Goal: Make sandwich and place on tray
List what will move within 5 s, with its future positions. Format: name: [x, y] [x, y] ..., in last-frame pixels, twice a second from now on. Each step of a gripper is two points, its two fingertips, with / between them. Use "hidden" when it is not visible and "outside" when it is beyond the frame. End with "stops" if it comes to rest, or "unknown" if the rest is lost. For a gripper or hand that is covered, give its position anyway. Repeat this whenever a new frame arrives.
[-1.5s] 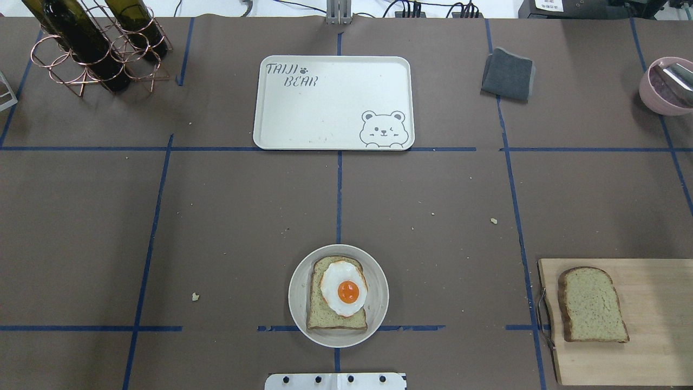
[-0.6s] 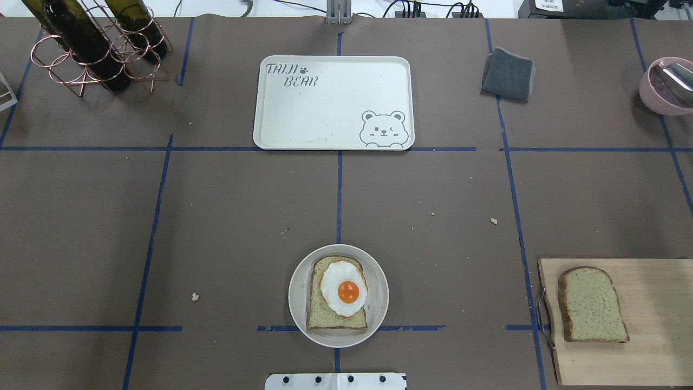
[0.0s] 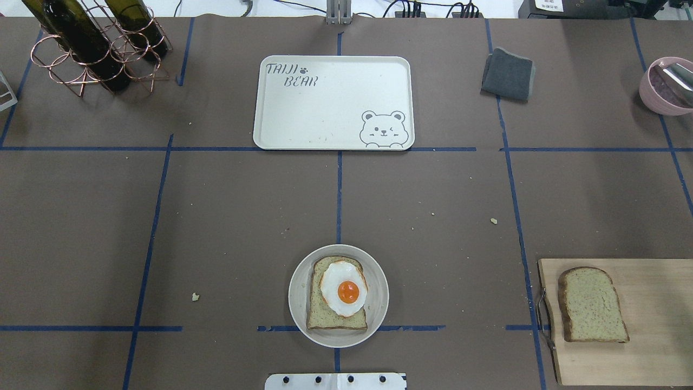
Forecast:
plain bread slice: [592, 305] [592, 305] [592, 305] [592, 305] [592, 305] [590, 305] [583, 305] [541, 298] [448, 279] [356, 277] [332, 284]
robot's right gripper: outside [640, 248]/[677, 248] [609, 273]/[643, 274] [600, 282]/[627, 283] [597, 288]/[620, 288] [597, 291]/[614, 291] [601, 290]/[603, 290] [578, 287]/[580, 287] [480, 264]/[482, 264] [378, 260]/[380, 261] [354, 268]/[356, 268]

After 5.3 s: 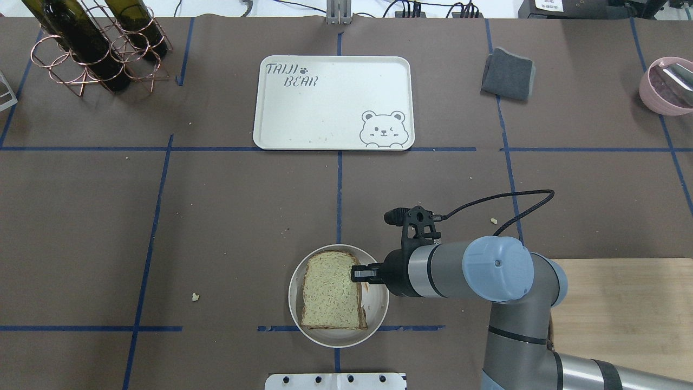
robot's left gripper: outside outside outside outside outside [24, 158]/[47, 183] [133, 232]/[167, 239] [224, 275]/[246, 273] [277, 285]/[299, 283] [287, 294]/[303, 292] [294, 294]/[296, 294]
robot's right gripper: [353, 275]/[355, 275] [350, 272]/[361, 272] [381, 228]/[418, 233] [479, 187]/[520, 187] [636, 190]/[676, 177] outside outside outside stops

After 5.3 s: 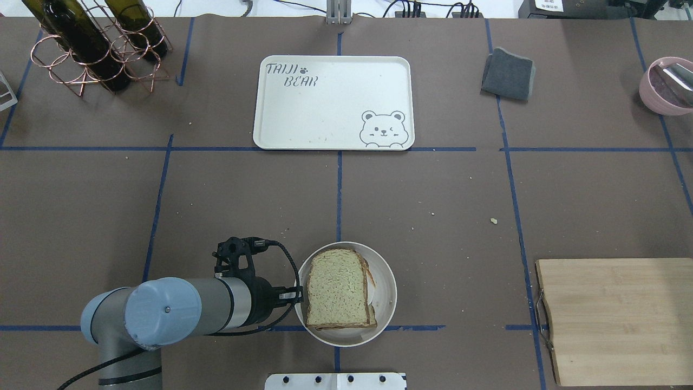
plain bread slice: [337, 288] [344, 207] [351, 127] [345, 91] [334, 93] stops
round white plate: [346, 294] [352, 213] [357, 134] [353, 98] [343, 103] stops
bread slice with egg topping: [344, 291] [350, 211] [355, 133] [350, 98] [343, 103] stops
fried egg: [352, 286] [357, 205] [362, 127] [356, 92] [346, 96] stops
robot's left gripper: [297, 293]/[299, 293] [301, 237]/[303, 236] [310, 132]/[312, 132] [308, 95]/[310, 95] [298, 95]/[307, 95] [264, 90]/[300, 93] [156, 106]/[198, 118] outside/[5, 139] outside outside outside

